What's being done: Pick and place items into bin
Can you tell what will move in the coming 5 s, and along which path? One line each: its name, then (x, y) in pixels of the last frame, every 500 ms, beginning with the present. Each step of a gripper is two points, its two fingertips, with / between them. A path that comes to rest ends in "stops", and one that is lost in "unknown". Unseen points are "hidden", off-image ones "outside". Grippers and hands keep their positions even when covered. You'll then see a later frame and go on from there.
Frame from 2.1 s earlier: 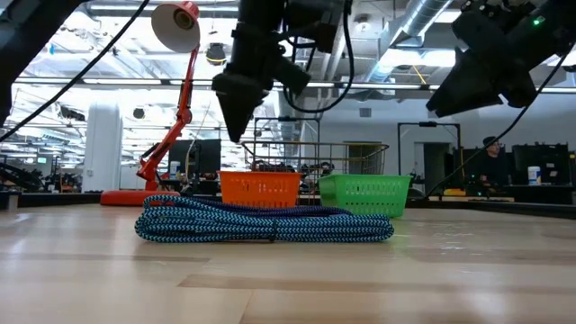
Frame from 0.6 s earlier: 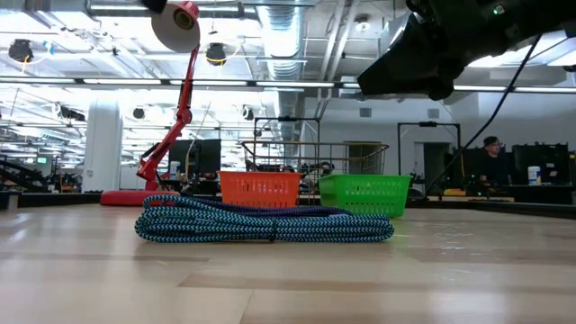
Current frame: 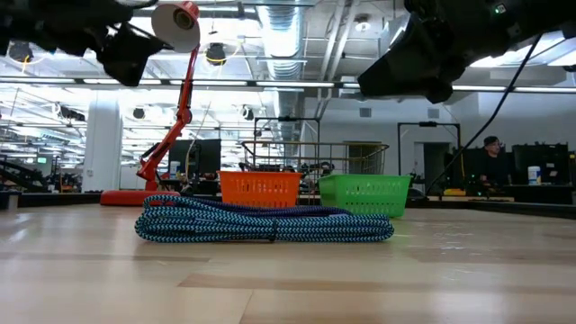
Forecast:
purple rope bundle: (263, 211) (263, 211) (263, 211) (263, 211) (263, 211) (262, 209) (254, 184) (255, 101) (298, 80) (323, 129) (346, 177)
robot's left gripper: (162, 42)/(135, 14) (163, 70)/(141, 43) (167, 91)/(151, 70) (166, 95)/(150, 74) stops
robot's right gripper: (359, 83)/(362, 91) (372, 92)/(372, 99) (363, 93)/(361, 103) (324, 156)/(321, 161) (318, 210)/(317, 208) (330, 222)/(329, 220) (317, 206)/(317, 206) (303, 89)/(303, 89) (336, 80)/(336, 80) (340, 114)/(340, 113) (335, 147)/(336, 143)

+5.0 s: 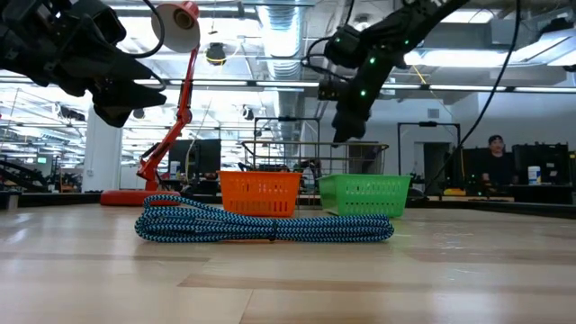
teal and black rope bundle: (261, 224) (261, 224) (261, 224) (261, 224) (261, 224) (262, 224) (264, 224) (267, 185) (271, 142) (280, 137) (293, 165)
robot's left gripper: (167, 97)/(154, 74) (164, 103)/(151, 82) (160, 113)/(148, 93) (155, 126)/(143, 107) stops
robot's right gripper: (334, 146)/(335, 143) (329, 111)/(331, 106) (310, 75)/(311, 78) (269, 121)/(270, 123) (273, 161)/(272, 164) (345, 190)/(325, 197) (360, 237)/(341, 236) (346, 232)/(344, 232) (333, 177)/(332, 177) (319, 81)/(319, 81) (324, 108)/(324, 106)

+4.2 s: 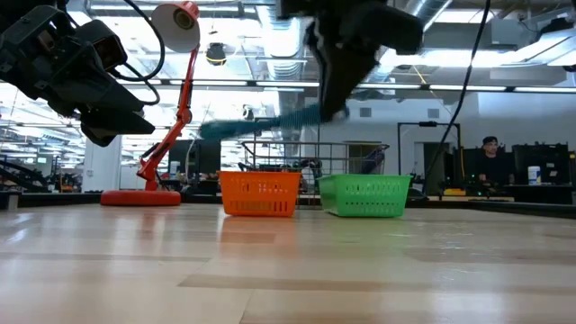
teal and black rope bundle: (273, 122) (286, 150) (300, 178) (311, 200) stops
robot's left gripper: (155, 127)/(145, 107) (155, 127)/(145, 107) (155, 127)/(144, 107) (155, 127)/(145, 107) (162, 110)/(148, 94) outside (118, 17)/outside (119, 32)/(83, 4) (119, 40)/(83, 13) stops
robot's right gripper: (324, 120)/(324, 120) (320, 90)/(320, 90) (325, 114)/(326, 112) (321, 113)/(321, 111) (333, 109)/(334, 107) (331, 86)/(331, 89) outside outside outside outside (500, 1)/(493, 10)

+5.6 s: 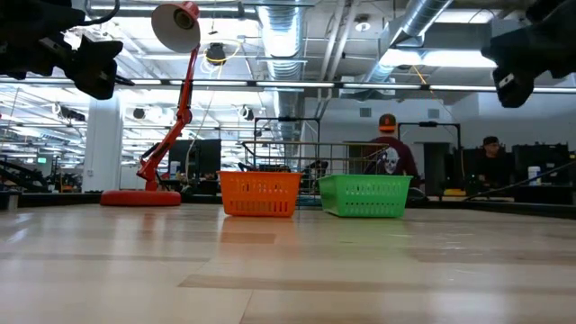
robot's left gripper: (119, 46)/(83, 19) (121, 50)/(86, 24) (120, 56)/(86, 33) stops
robot's right gripper: (491, 42)/(484, 50) (493, 48)/(484, 55) (504, 41)/(494, 49) stops

